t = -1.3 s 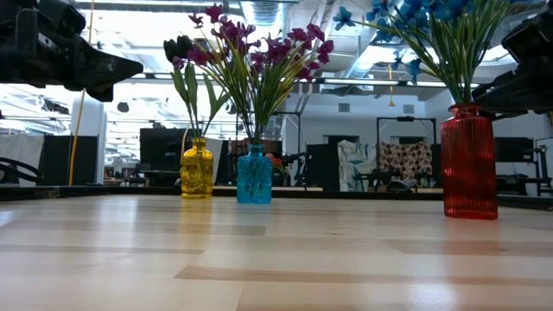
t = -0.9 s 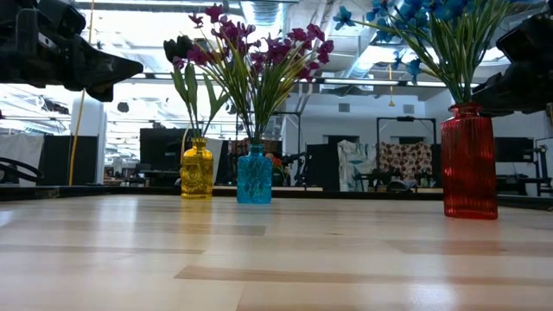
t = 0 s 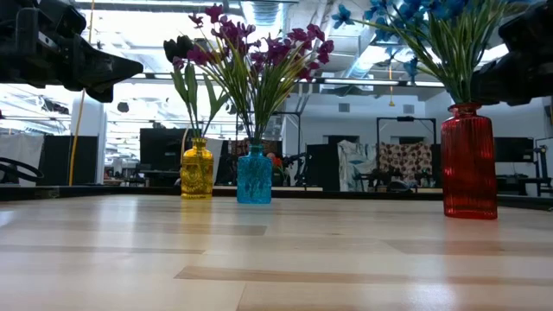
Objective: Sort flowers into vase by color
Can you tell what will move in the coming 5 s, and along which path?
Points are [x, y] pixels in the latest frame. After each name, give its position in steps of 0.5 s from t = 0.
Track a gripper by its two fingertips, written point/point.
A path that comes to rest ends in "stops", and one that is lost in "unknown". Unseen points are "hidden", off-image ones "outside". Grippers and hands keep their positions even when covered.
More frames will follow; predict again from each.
robot's right gripper: [449, 90]/[447, 91] [444, 94]/[443, 94] [439, 92]/[438, 93] [430, 88]/[430, 89] [426, 95]/[426, 96] stops

